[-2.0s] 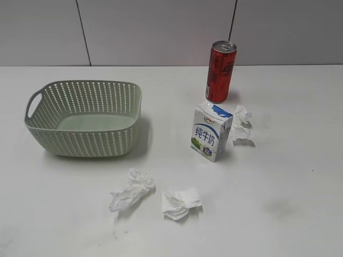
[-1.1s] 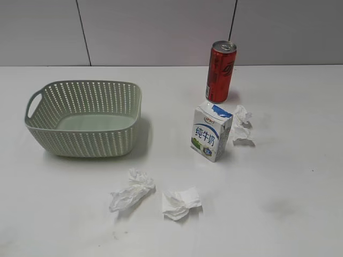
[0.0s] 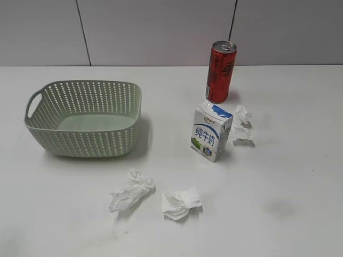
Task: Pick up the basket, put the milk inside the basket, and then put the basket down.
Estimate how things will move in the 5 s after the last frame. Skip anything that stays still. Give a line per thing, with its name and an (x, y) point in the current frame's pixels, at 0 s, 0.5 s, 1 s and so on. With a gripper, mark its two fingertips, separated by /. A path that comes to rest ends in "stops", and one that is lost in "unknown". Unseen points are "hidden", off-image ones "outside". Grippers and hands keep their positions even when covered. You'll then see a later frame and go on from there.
green plastic basket: (84, 118) (84, 118) (84, 118) (84, 118) (84, 118) (83, 113) (77, 97) (85, 97) (95, 101) (98, 102) (99, 102)
robot's left gripper: outside outside outside/(11, 76) (15, 111)/(44, 111) (38, 123)/(58, 123) (47, 123)/(47, 123) (37, 100)/(37, 100) (44, 103)/(44, 103) (59, 105)/(59, 105) stops
robot's right gripper: outside outside outside outside outside outside outside outside outside (329, 36)/outside (220, 113)/(246, 99)

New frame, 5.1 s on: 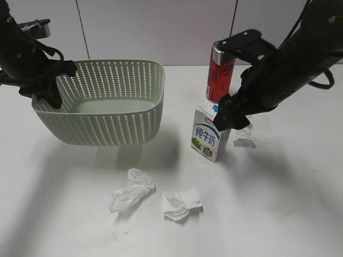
green plastic basket: (99, 102) (99, 102) (99, 102) (99, 102) (99, 105) (98, 107) (101, 112) (102, 110) (104, 109) (110, 110) (116, 110)
white and blue milk carton: (212, 132) (212, 131) (214, 126) (216, 120) (185, 89) (146, 53) (116, 73) (118, 101) (122, 100) (126, 102) (131, 104)
robot's left gripper: (59, 107)/(59, 107) (59, 108)/(59, 108) (59, 108)/(59, 108) (59, 107)/(59, 107) (59, 107)/(59, 107) (58, 109)/(58, 109) (61, 114)/(61, 114) (60, 110)/(60, 110) (63, 106)/(63, 106) (68, 99)/(68, 99) (78, 112)/(78, 112)
robot's right gripper: (216, 125)/(241, 112) (205, 138)/(227, 125) (206, 139)/(219, 131) (208, 131)/(220, 124) (205, 93)/(217, 86) (153, 29)/(166, 19) (110, 97)/(120, 85) (107, 116)/(121, 101) (137, 46)/(162, 24) (277, 80)/(309, 64) outside

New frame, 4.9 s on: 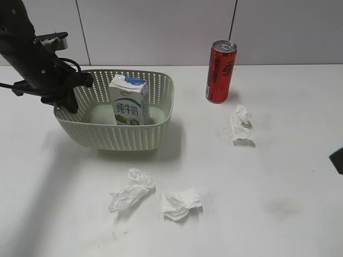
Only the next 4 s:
green plastic basket: (115, 110) (118, 114) (119, 118) stops
white and blue milk carton: (130, 104) (132, 108) (133, 111) stops
robot's left gripper: (76, 111)/(76, 111) (77, 117)/(87, 116) (51, 88)/(82, 86) outside outside outside outside outside outside
robot's right gripper: (339, 153)/outside outside outside outside outside outside outside outside outside

